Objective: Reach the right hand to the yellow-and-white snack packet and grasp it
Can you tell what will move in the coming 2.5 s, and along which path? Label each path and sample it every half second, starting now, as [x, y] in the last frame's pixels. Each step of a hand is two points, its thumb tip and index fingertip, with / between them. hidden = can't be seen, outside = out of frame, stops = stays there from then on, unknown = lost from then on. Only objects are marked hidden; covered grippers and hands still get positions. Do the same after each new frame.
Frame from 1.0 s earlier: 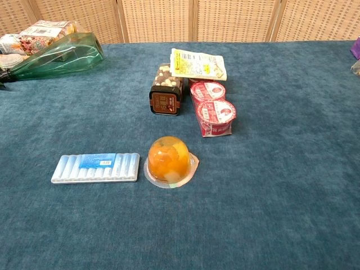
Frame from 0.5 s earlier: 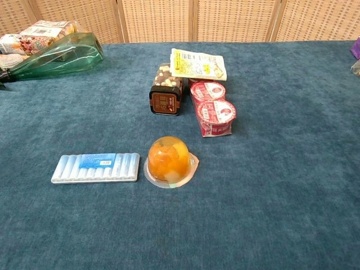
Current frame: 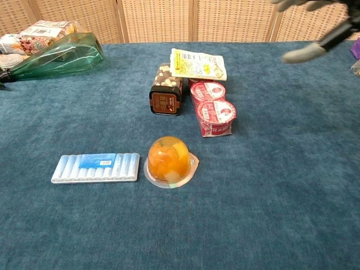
yellow-and-white snack packet: [198, 64] [198, 64] [198, 64] [196, 66] [217, 48] [254, 9]
three-pack of red-and-white cups: [210, 104] [210, 104] [210, 104] [210, 108] [220, 102] [225, 114]
five-fingered robot hand: [283, 59]/[272, 2] [214, 55]/[206, 11] [201, 73]/[195, 39] [205, 86]/[201, 53] [222, 75]/[224, 34] [256, 33]/[263, 0]

